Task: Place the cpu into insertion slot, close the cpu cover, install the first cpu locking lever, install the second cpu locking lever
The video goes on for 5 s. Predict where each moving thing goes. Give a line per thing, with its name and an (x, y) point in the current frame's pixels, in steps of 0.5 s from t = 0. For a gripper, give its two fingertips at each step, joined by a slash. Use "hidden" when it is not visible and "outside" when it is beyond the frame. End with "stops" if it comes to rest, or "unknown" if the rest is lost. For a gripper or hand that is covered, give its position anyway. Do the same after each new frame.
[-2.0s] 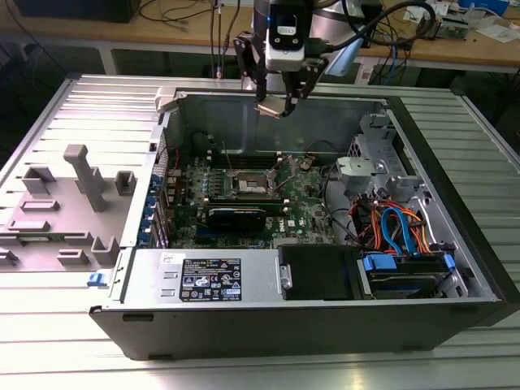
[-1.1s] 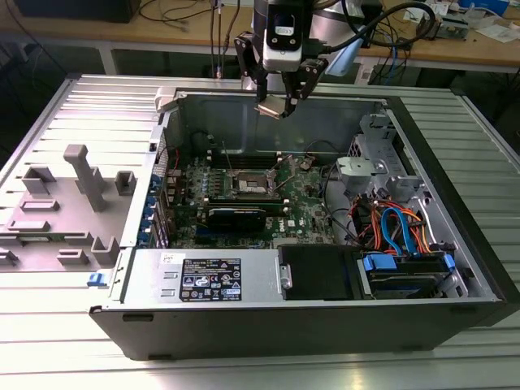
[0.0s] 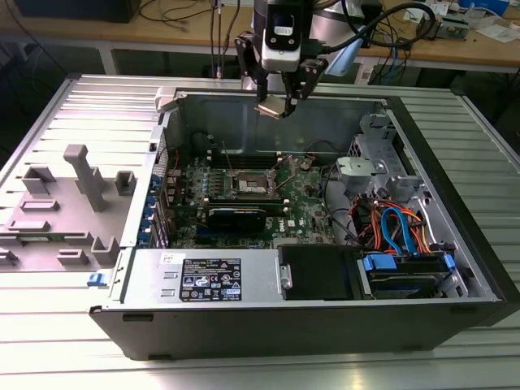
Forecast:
gripper: (286, 114)/(263, 103) (286, 115)/(264, 104) (287, 116)/(264, 105) (287, 118)/(265, 105) (286, 119)/(267, 106) (286, 120)/(268, 107) (286, 121)/(269, 107) stops

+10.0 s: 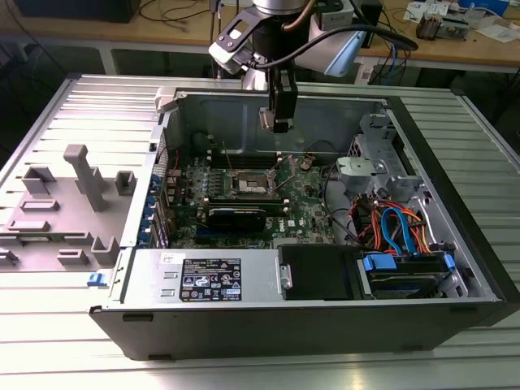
gripper: (279, 131)/(275, 114) (279, 131)/(275, 114) (279, 132)/(276, 115) (278, 133)/(277, 116) (277, 135)/(277, 118) (277, 136)/(277, 119) (277, 136)/(277, 119) (277, 137)/(276, 120) (277, 139)/(276, 122) stops

